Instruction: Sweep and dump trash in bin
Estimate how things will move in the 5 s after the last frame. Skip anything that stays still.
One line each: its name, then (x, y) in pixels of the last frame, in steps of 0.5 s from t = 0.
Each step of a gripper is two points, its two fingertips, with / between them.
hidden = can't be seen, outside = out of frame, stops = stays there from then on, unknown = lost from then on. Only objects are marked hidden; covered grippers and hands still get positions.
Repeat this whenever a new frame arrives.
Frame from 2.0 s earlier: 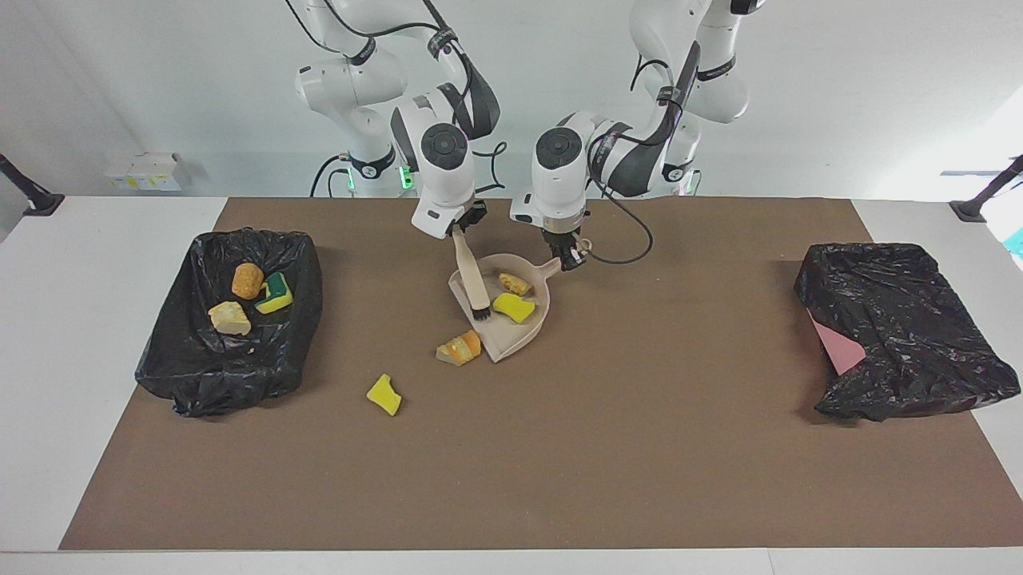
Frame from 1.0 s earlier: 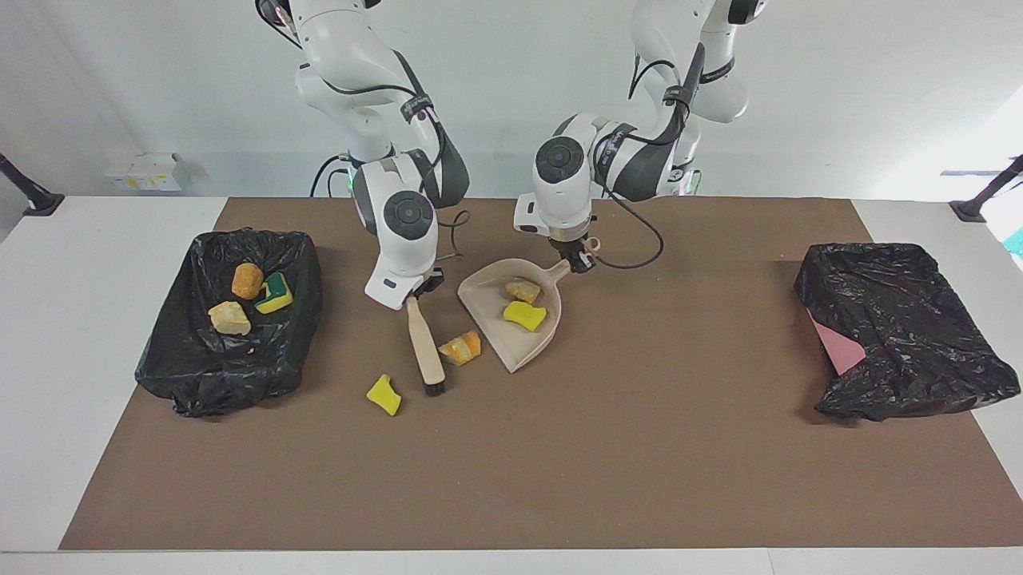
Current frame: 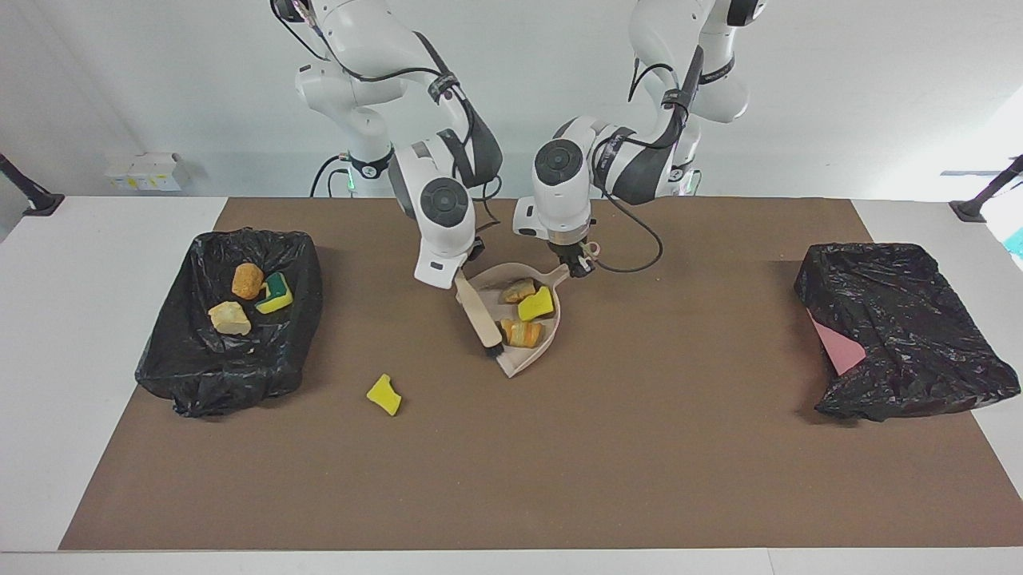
beige hand brush: (478, 313) (401, 345) (345, 375) (359, 385) (412, 371) (459, 330) (461, 312) (452, 299) (486, 274) (522, 235) (532, 222)
beige dustpan: (513, 313) (512, 317) (513, 319) (513, 319) (513, 320) (512, 322) (517, 326) (543, 333) (601, 331) (692, 312) (791, 296)
orange bread chunk: (523, 332) (522, 336) (524, 339) (524, 339) (522, 339) (521, 341) (529, 347) (554, 355) (605, 354) (688, 336) (790, 320)
tan bread slice: (518, 292) (518, 294) (519, 295) (519, 295) (519, 296) (517, 299) (523, 305) (552, 312) (610, 313) (700, 296) (798, 282)
yellow sponge piece: (535, 303) (536, 305) (537, 308) (537, 308) (537, 309) (535, 312) (545, 317) (573, 327) (632, 330) (720, 317) (820, 301)
yellow sponge piece: (384, 395) (384, 395) (384, 395) (389, 395) (436, 380) (488, 335) (498, 330) (523, 335) (577, 329) (663, 304) (762, 289)
robot's left gripper: (564, 265)/(572, 274) (564, 267)/(572, 276) (565, 269)/(574, 279) (565, 270)/(574, 279) (564, 269)/(573, 279) (562, 273)/(570, 283) (574, 285)/(581, 296) (603, 297)/(610, 309) (666, 302)/(672, 315) (770, 294)/(775, 308) (868, 277)/(875, 291)
robot's right gripper: (449, 271)/(460, 267) (382, 297)/(393, 294) (321, 325)/(334, 323) (327, 339)/(340, 335) (385, 326)/(397, 321) (434, 285)/(444, 279) (428, 271)/(438, 266) (424, 259)/(435, 256) (475, 235)/(487, 234) (517, 194)/(528, 194) (522, 187)/(532, 186)

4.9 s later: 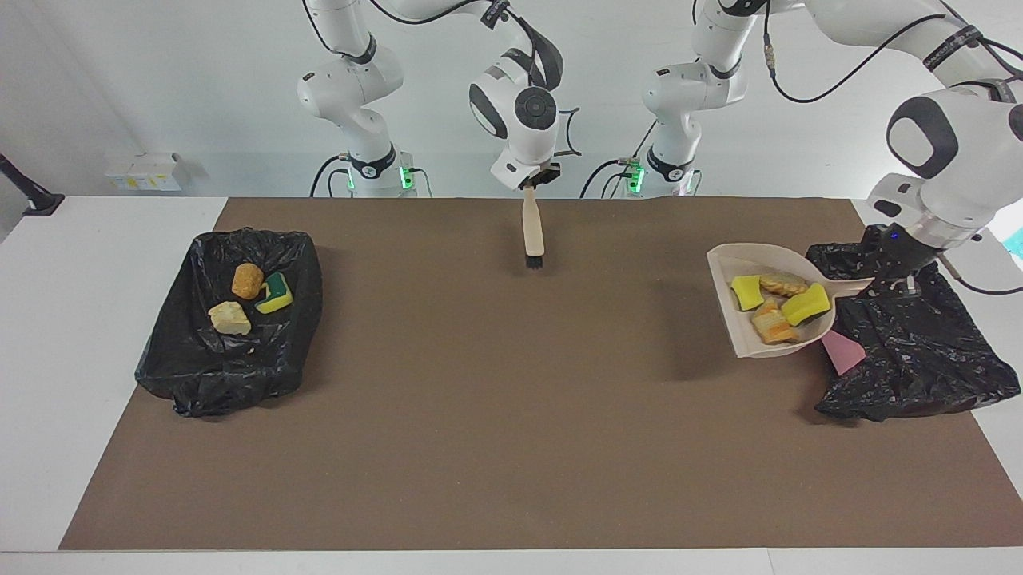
beige dustpan: (775, 299) (869, 285) (936, 284) (968, 280) (985, 275) (962, 271) (896, 279) (802, 295) (709, 305) (629, 312) (567, 327)
orange bread chunk: (774, 323) (872, 307) (928, 312) (896, 327) (879, 331) stops
tan bread slice: (783, 284) (875, 268) (930, 269) (895, 283) (876, 294) (876, 297) hidden hidden (876, 297) stops
yellow sponge piece: (804, 303) (902, 286) (964, 288) (949, 293) (941, 322) (941, 335) stops
yellow sponge piece: (746, 291) (839, 278) (894, 283) (872, 304) (858, 310) (857, 310) hidden hidden (857, 310) stops
robot's left gripper: (853, 281)/(860, 295) (950, 250)/(958, 263) outside outside outside outside (987, 218)/(999, 232) (887, 239)/(900, 252) (759, 238)/(773, 247) (652, 237)/(667, 242) (566, 262)/(580, 264)
robot's right gripper: (523, 187)/(534, 186) (524, 193)/(534, 192) (522, 194)/(532, 193) (519, 196)/(534, 195) (515, 216)/(546, 216) (431, 269)/(475, 272) (349, 270)/(398, 272) (317, 226)/(371, 229) (294, 200)/(349, 207) (295, 183)/(350, 191) (296, 189)/(350, 196)

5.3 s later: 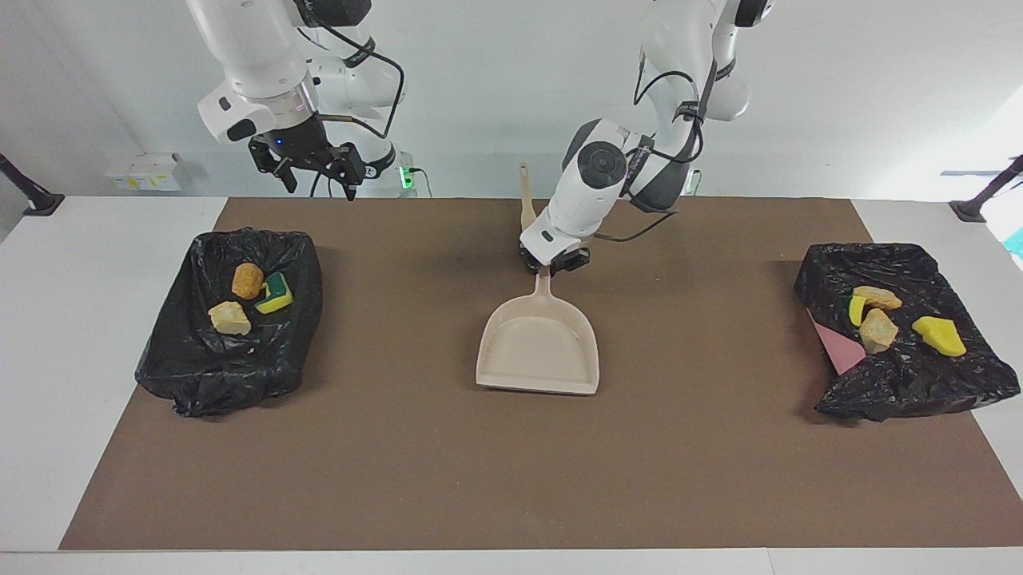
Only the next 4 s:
robot's left gripper: (534, 273)/(548, 275) (520, 277)/(534, 279) (524, 280)/(565, 283) (616, 314)/(659, 314) (697, 309)/(743, 315) (751, 271)/(802, 275) (790, 242)/(843, 243) (792, 222)/(845, 222) (788, 221)/(842, 221)

